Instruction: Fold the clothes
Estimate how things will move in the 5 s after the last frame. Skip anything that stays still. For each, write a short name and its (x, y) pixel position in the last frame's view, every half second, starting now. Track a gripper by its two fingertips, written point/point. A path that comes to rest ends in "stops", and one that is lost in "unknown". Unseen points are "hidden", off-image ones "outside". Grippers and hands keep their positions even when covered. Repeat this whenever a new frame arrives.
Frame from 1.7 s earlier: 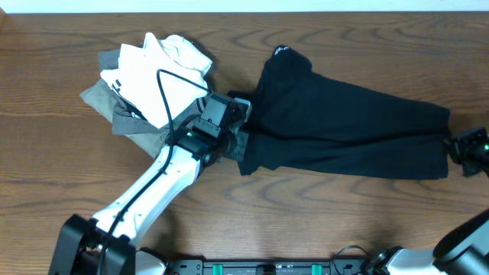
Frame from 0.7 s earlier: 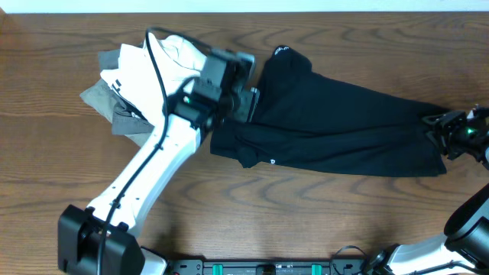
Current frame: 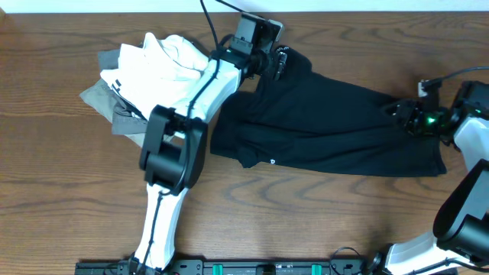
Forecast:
black shirt: (329, 126) (329, 126) (329, 126) (327, 124) (327, 125) (328, 122) (328, 129) (326, 137) stops
robot's left gripper: (264, 53)/(286, 61) (270, 64)/(275, 66) (267, 56)/(268, 56) (266, 54)/(266, 54) (265, 57)/(265, 57) (264, 60)/(264, 60) (252, 84)/(253, 84) (241, 122)/(244, 122) (228, 126)/(259, 139) (216, 105)/(250, 114) (206, 85)/(244, 96)
robot's right gripper: (376, 111)/(385, 118) (361, 116)/(370, 121) (406, 100)/(414, 107) (437, 96)/(451, 109) (433, 108)/(435, 110) (444, 91)/(444, 91) (441, 100)/(441, 100) (442, 128)/(442, 128) (443, 126)/(457, 147) (428, 133)/(445, 151) (417, 139)/(418, 140)

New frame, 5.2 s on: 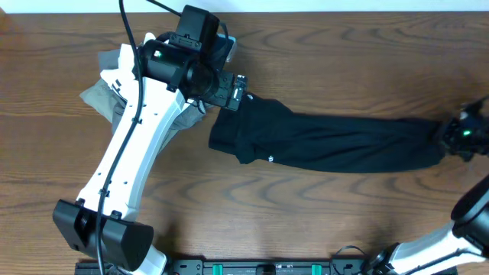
black shirt: (326, 139) (367, 131) (351, 132) (351, 132) (351, 132) (356, 134) (339, 136) (321, 136) (313, 134) (313, 133) (315, 130)
robot's left gripper: (200, 84)/(239, 95) (186, 85)/(225, 97) (184, 87)/(223, 99) (216, 88)/(253, 91) (271, 124)/(299, 123) (304, 135)/(326, 141) (299, 148)/(299, 148) (304, 103)/(304, 104) (320, 141)/(332, 155) (304, 109)/(332, 138) (247, 91)/(284, 107)
robot's right gripper: (433, 138)/(433, 138) (440, 98)/(440, 98) (392, 113)/(395, 114) (381, 100)/(405, 106) (382, 100)/(404, 105) (382, 100)/(402, 106) (381, 102)/(400, 108) (382, 100)/(400, 106) (381, 103)/(400, 109) (346, 87)/(361, 88) (320, 119)/(324, 120)

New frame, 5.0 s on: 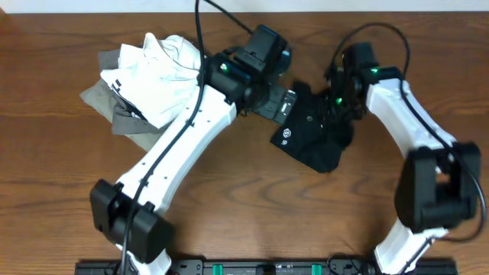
black shirt: (315, 130) (322, 132) (324, 132) (273, 93) (167, 48) (147, 57) stops
robot's left gripper: (247, 91)/(284, 107) (273, 114)/(302, 118) (304, 127)/(307, 127) (275, 95)/(276, 95) (142, 51)/(144, 50) (103, 94)/(130, 82) (100, 96)/(147, 90) (109, 105)/(156, 102) stops
robot's right gripper: (320, 119)/(324, 120) (328, 129)/(333, 129) (329, 129)/(333, 129) (365, 99)/(371, 100) (368, 97)/(373, 98) (363, 101)/(373, 103) (358, 72)/(384, 73) (356, 87)/(397, 84) (365, 85)/(413, 74) (369, 155)/(423, 138) (347, 162)/(391, 151)

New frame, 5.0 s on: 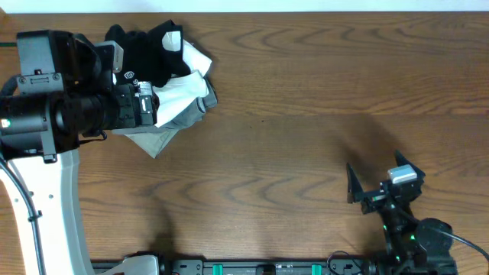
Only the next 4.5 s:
robot's left gripper: (109, 105)/(156, 102) (109, 105)/(156, 102) (109, 105)/(156, 102) (92, 72)/(146, 73) (78, 98)/(136, 99) (96, 152)/(150, 153) (126, 156)/(171, 159) (144, 154)/(185, 160) stops
robot's right gripper: (347, 162)/(391, 151) (340, 161)/(380, 150) stops

